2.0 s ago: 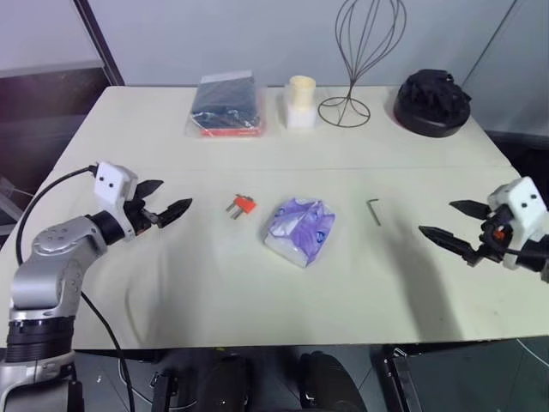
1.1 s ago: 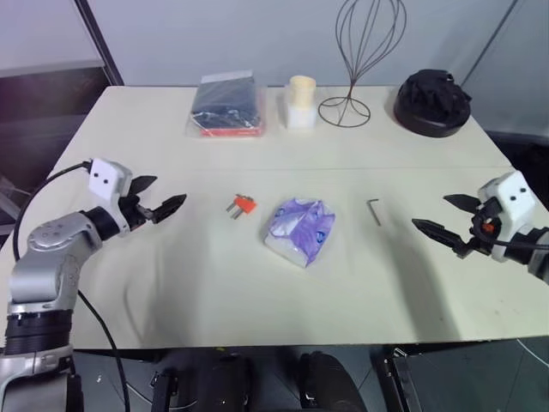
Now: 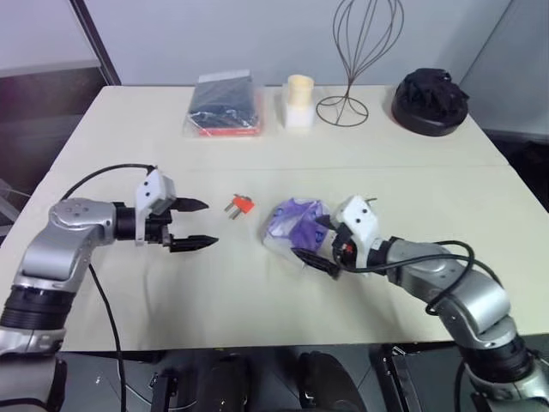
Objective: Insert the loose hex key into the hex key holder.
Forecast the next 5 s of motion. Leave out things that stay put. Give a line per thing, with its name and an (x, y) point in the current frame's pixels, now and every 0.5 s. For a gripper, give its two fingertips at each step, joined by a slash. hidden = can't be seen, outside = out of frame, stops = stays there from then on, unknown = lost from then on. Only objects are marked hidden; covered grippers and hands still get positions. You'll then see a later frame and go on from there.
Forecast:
purple tissue pack: (298, 231) (298, 231) (299, 227) (461, 136) (474, 166) (486, 197) (494, 215) (494, 215) (490, 213) (486, 210) (486, 210)
orange hex key holder: (241, 205) (241, 205) (241, 205) (243, 205) (240, 205) (237, 206) (236, 206) (236, 206) (233, 206) (232, 202) (247, 183)
metal hex key: (371, 210) (371, 210) (371, 210) (375, 211) (372, 210) (369, 209) (368, 209) hidden hidden (359, 205) (359, 205)
left gripper: (209, 207)/(219, 239) (208, 205)/(220, 237) (208, 203)/(221, 235) (208, 199)/(224, 230) (205, 190)/(222, 219) (202, 181)/(220, 208) (196, 176)/(215, 202) (183, 179)/(200, 207) (173, 184)/(190, 211) (169, 184)/(188, 210) (173, 172)/(193, 196)
right gripper: (314, 220)/(290, 249) (301, 235)/(279, 264) (300, 232)/(290, 245) (437, 142)/(428, 155) (453, 137)/(435, 151) (468, 131)/(441, 146) (430, 133)/(389, 159) (311, 184)/(290, 209) (274, 193)/(253, 216) (251, 194)/(232, 215) (262, 175)/(249, 194)

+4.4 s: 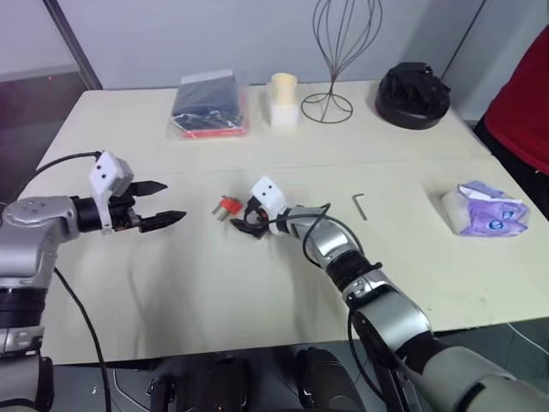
purple tissue pack: (486, 210) (486, 210) (486, 210) (485, 209) (486, 209) (487, 210) (490, 211) (495, 215) (499, 216) (495, 214) (491, 213)
orange hex key holder: (229, 206) (244, 187) (259, 167) (274, 175) (269, 168) (264, 166) (259, 166) (262, 164) (272, 189) (268, 190) (263, 183)
metal hex key: (359, 205) (359, 205) (359, 205) (357, 204) (358, 205) (360, 205) (362, 206) (367, 208) (369, 208) (366, 207) (363, 206)
left gripper: (168, 186)/(187, 213) (172, 174)/(192, 199) (177, 163)/(196, 185) (219, 141)/(235, 160) (251, 152)/(263, 173) (266, 158)/(275, 176) (268, 162)/(273, 171) (274, 161)/(278, 167) (283, 187)/(286, 194) (279, 187)/(282, 194) (275, 179)/(278, 186)
right gripper: (249, 198)/(229, 220) (259, 179)/(245, 198) (270, 159)/(262, 177) (280, 165)/(280, 183) (276, 158)/(278, 176) (276, 156)/(278, 179) (282, 157)/(284, 193) (361, 164)/(339, 196) (356, 176)/(332, 204) (360, 183)/(345, 208) (354, 194)/(347, 205)

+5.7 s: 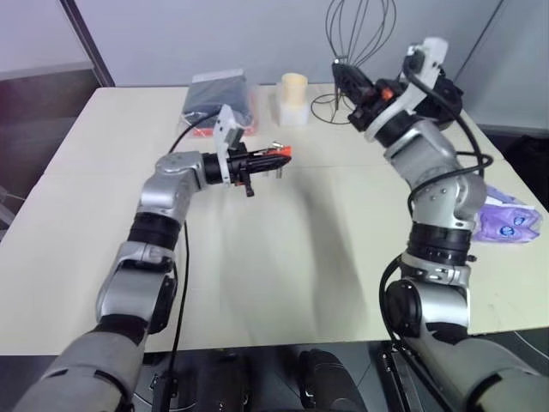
orange hex key holder: (276, 156) (296, 150) (295, 145) (294, 146) (293, 146) (293, 147) (289, 136) (278, 146) (253, 194) (245, 213) (242, 210)
metal hex key: (337, 82) (309, 97) (303, 110) (307, 110) (307, 113) (307, 116) (298, 128) (285, 147) (260, 196) (254, 215) (251, 212)
left gripper: (287, 152)/(291, 158) (307, 146)/(310, 152) (305, 142)/(309, 148) (305, 143)/(309, 148) (304, 143)/(308, 148) (304, 143)/(307, 148) (300, 131)/(303, 137) (289, 140)/(292, 146) (263, 190)/(266, 196) (250, 209)/(255, 218) (202, 196)/(218, 217)
right gripper: (338, 62)/(332, 64) (310, 77)/(304, 80) (304, 92)/(298, 93) (309, 93)/(303, 94) (310, 96)/(304, 98) (311, 100)/(305, 103) (313, 116)/(300, 119) (336, 120)/(307, 132) (314, 173)/(293, 207) (306, 204)/(293, 243) (308, 205)/(295, 244)

